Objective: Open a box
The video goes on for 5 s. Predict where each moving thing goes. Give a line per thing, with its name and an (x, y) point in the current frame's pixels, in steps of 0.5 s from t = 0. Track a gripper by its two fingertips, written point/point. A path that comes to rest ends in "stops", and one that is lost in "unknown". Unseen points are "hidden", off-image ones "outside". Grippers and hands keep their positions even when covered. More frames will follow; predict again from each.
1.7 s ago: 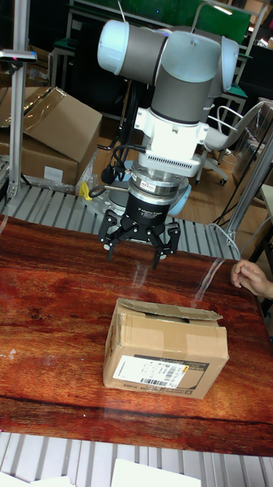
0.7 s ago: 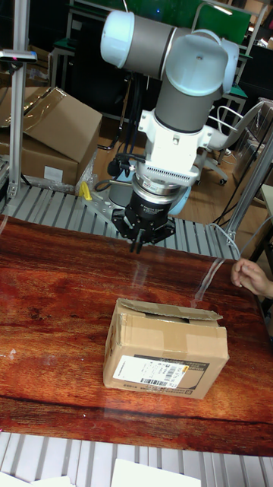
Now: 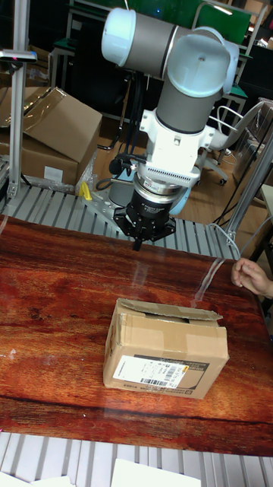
black two-finger gripper: (134, 249)/(138, 250) (136, 250)/(140, 251) (143, 257)/(147, 257) (154, 269)/(158, 270) (160, 274)/(164, 275) (164, 282)/(168, 283) (165, 284)/(169, 285) (168, 293)/(172, 294) (175, 310)/(179, 311) (182, 327)/(185, 328) (180, 334)/(183, 335)

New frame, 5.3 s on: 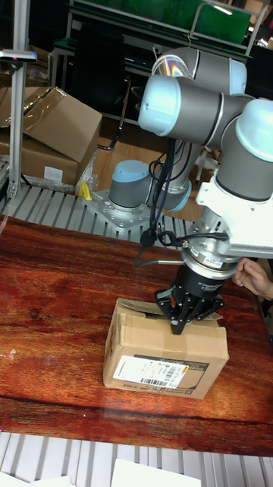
cardboard box: (164, 349) (164, 346) (165, 344) (165, 342) (165, 339) stops
black two-finger gripper: (175, 334)/(179, 335) (174, 323)/(178, 323) (173, 311)/(177, 312) (168, 299)/(172, 300) (160, 286)/(164, 287) (159, 289)/(162, 290) (157, 292)/(161, 292) (156, 294)/(159, 295) (163, 304)/(167, 305) (170, 314)/(174, 314) (175, 322)/(179, 323)

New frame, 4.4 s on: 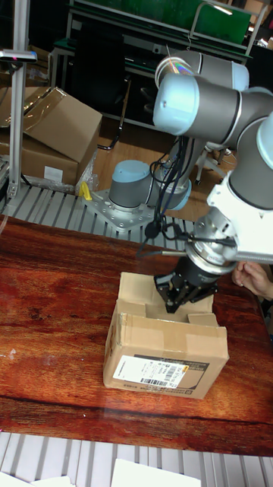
black two-finger gripper: (169, 312)/(173, 313) (174, 320)/(178, 321) (179, 328)/(183, 329) (184, 338)/(188, 339) (189, 351)/(193, 352) (194, 364)/(198, 365) (193, 362)/(197, 363) (191, 361)/(195, 361) (189, 356)/(193, 357) (185, 343)/(189, 343) (174, 339)/(178, 340)

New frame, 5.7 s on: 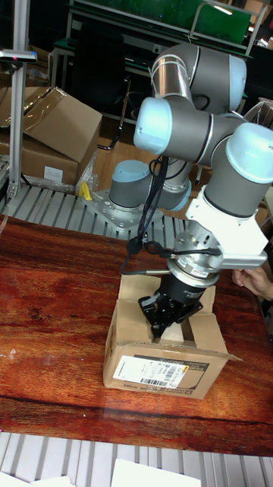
cardboard box: (165, 340) (162, 343) (158, 346) stops
black two-finger gripper: (155, 337)/(158, 338) (144, 333)/(148, 333) (134, 328)/(137, 329) (120, 314)/(124, 315) (113, 312)/(116, 312) (109, 318)/(112, 318) (111, 322)/(114, 323) (138, 319)/(141, 320) (158, 322)/(162, 322) (175, 328)/(178, 328) (191, 334)/(195, 334)

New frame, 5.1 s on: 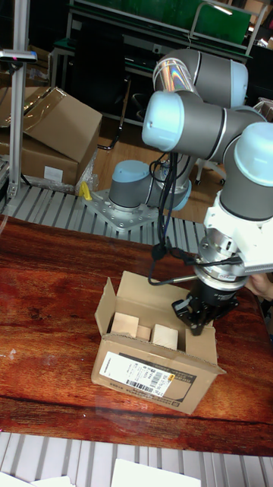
black two-finger gripper: (194, 335)/(198, 335) (192, 334)/(196, 334) (189, 333)/(193, 333) (187, 331)/(190, 330) (185, 328)/(188, 328) (182, 326)/(186, 326) (179, 326)/(183, 325) (178, 328)/(182, 328) (179, 333)/(182, 333) (179, 338)/(183, 338) (183, 340)/(187, 340)

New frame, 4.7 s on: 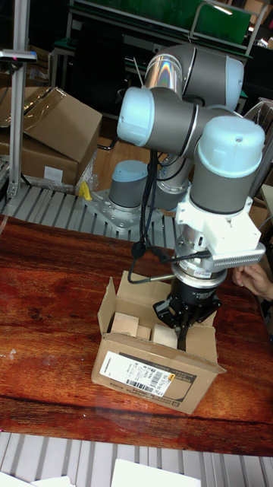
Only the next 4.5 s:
cardboard box: (157, 345) (157, 345) (157, 345) (157, 345) (157, 345) (157, 345) (157, 345) (162, 346) (165, 346) (169, 347)
black two-finger gripper: (180, 340)/(183, 340) (186, 340)/(190, 339) (191, 339)/(195, 339) (185, 340)/(189, 340) (180, 341)/(184, 341) (176, 342)/(180, 342) (174, 342)/(178, 342) (188, 340)/(192, 340) (202, 335)/(206, 335) (216, 329)/(220, 329)

